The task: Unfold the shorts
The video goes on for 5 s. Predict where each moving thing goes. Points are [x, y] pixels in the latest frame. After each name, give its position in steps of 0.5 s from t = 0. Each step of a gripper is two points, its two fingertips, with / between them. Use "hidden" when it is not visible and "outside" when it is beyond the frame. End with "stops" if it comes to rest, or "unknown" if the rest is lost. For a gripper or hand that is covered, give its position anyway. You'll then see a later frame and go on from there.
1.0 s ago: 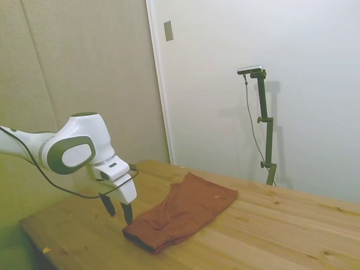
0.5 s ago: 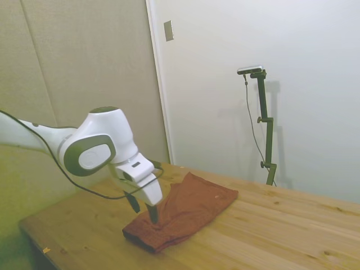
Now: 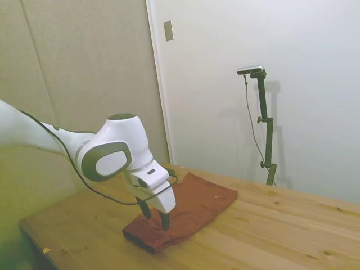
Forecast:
rust-brown shorts: [181, 213] [181, 213] [181, 213] [180, 212] [180, 211] [178, 211] [175, 211] [172, 210] stops
gripper: [169, 229]/[152, 218] [167, 243]/[152, 227] [162, 246]/[146, 230] [159, 243]/[149, 233] [156, 236]/[152, 232] [147, 210]/[147, 210] [133, 196]/[133, 196] [122, 192]/[122, 192] [115, 191]/[112, 191] [125, 179]/[115, 178] [191, 171]/[178, 167]

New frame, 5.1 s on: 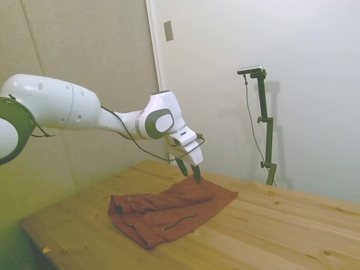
gripper: [197, 178]/[185, 172] [205, 195]/[198, 185] [211, 200]/[204, 188] [206, 197]/[201, 190] [202, 196]/[200, 193] [193, 186]/[193, 186] [171, 169]/[171, 169] [165, 166]/[165, 166] [160, 166]/[160, 166] [158, 165]/[157, 165] [170, 170]/[165, 166]

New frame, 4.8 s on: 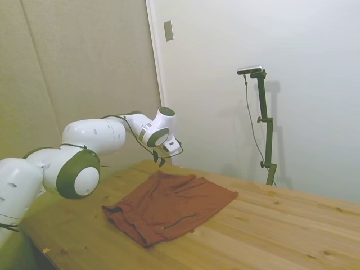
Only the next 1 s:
gripper: [162, 166]/[159, 163] [176, 173]/[169, 169] [161, 172]/[150, 169]

